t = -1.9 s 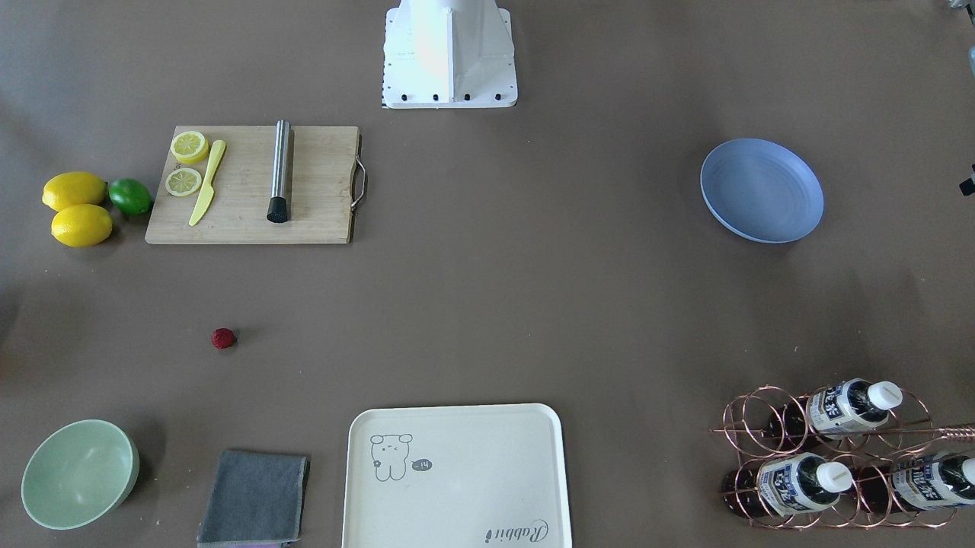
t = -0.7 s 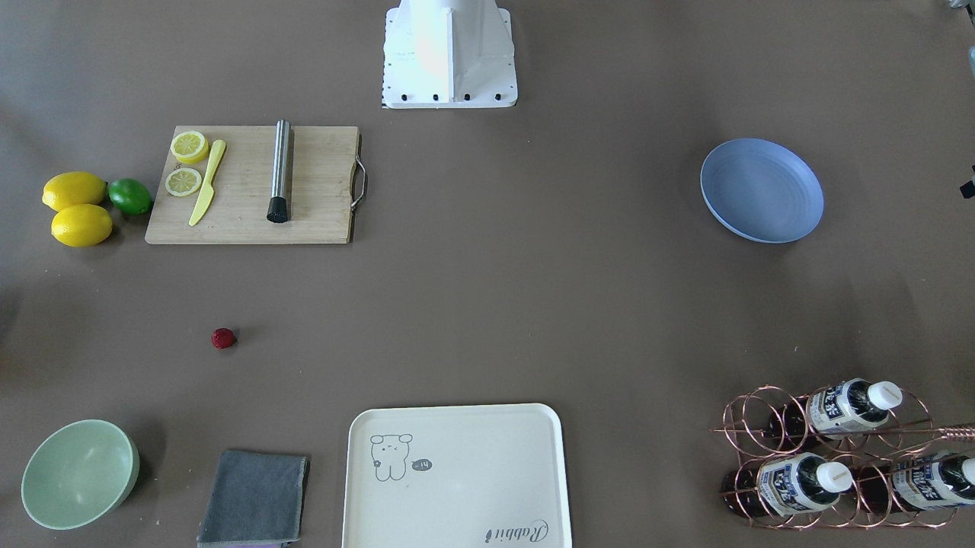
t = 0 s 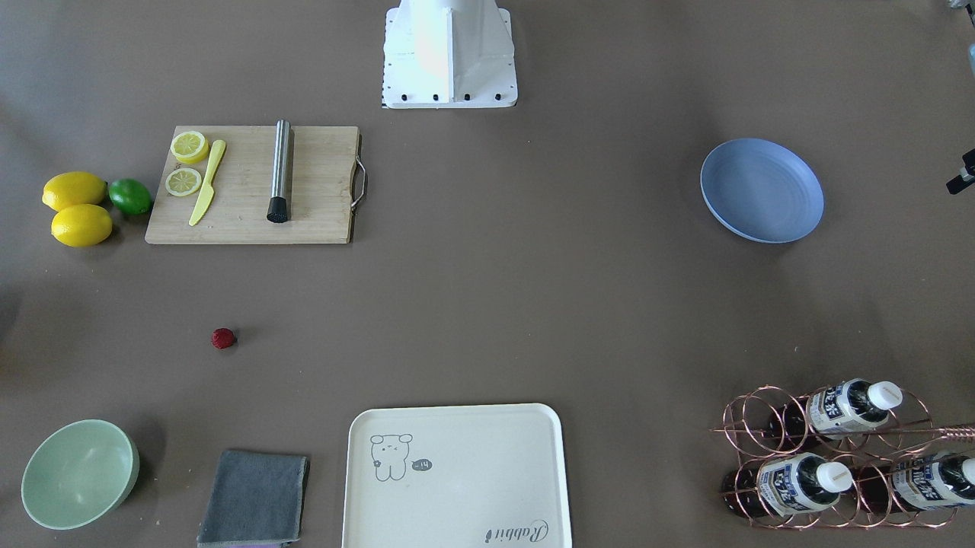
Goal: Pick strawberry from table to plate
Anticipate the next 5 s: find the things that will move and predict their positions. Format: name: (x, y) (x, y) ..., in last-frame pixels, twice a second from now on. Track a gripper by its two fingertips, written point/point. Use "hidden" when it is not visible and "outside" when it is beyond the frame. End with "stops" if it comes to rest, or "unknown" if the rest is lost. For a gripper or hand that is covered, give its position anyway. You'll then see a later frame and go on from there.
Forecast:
blue plate: (762, 190) (762, 190) (762, 190) (758, 192) (751, 196) (716, 209) (621, 244) (525, 279) (487, 279) (458, 273) (440, 269)
robot's left gripper: outside/(951, 189) outside/(935, 186) (911, 225)/(867, 211) (839, 225)/(802, 210) (812, 222)/(796, 216) (779, 225)/(776, 223) (710, 273)/(707, 273) (592, 291)/(590, 290) (513, 271)/(508, 270) (572, 274)/(542, 267) (832, 270)/(781, 253)
robot's right gripper: outside outside outside outside outside outside outside (93, 263)/(30, 268) (200, 293)/(140, 291) (233, 318)/(173, 315) (237, 335)/(178, 333)

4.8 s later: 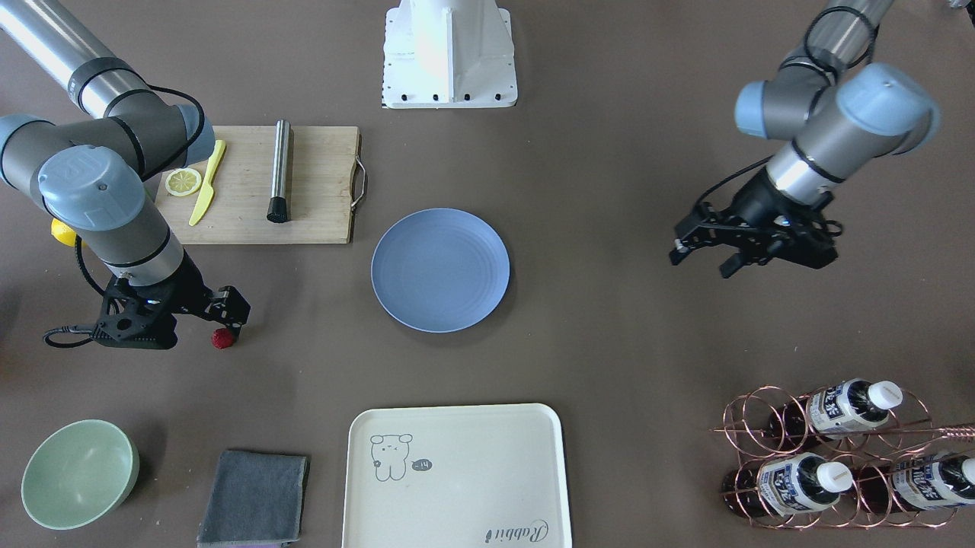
red strawberry: (224, 338) (224, 338) (224, 338) (224, 338) (223, 338) (222, 338) (221, 338) (250, 336) (293, 331) (356, 299) (418, 266)
robot's left gripper: (727, 274)/(680, 261) outside/(941, 229) outside outside outside outside outside outside outside outside outside
robot's right gripper: (236, 331)/(176, 328) (241, 334)/(185, 332) (245, 328)/(207, 327) (245, 327)/(213, 327) (236, 334)/(203, 333) (236, 338)/(204, 337) (234, 340)/(209, 339) (248, 340)/(228, 339) (309, 334)/(290, 330) (416, 287)/(399, 280) (437, 266)/(421, 260)

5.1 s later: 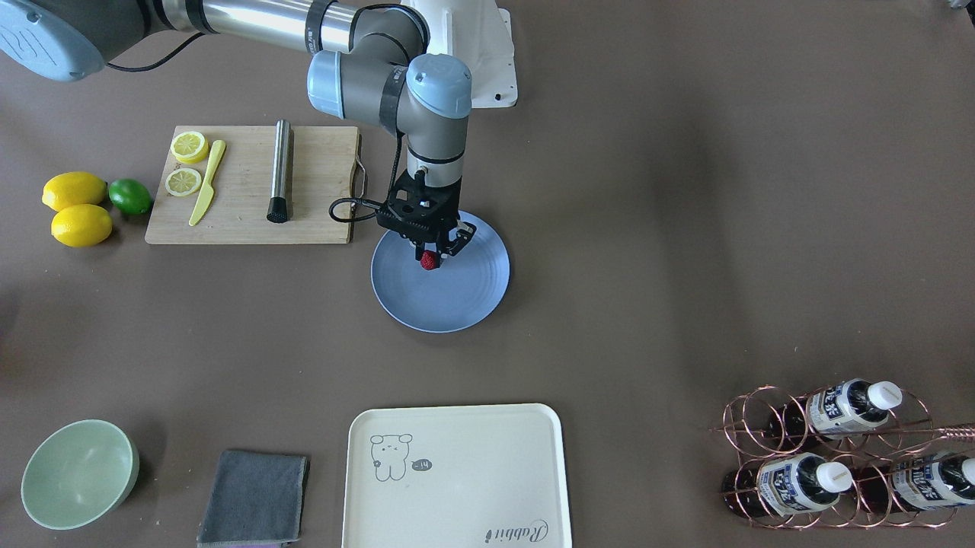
robot's right gripper: (438, 265)/(421, 259) (441, 263)/(424, 257) (447, 266)/(424, 258) (466, 270)/(416, 251) (402, 276)/(342, 258) (201, 296)/(126, 292) outside outside outside stops

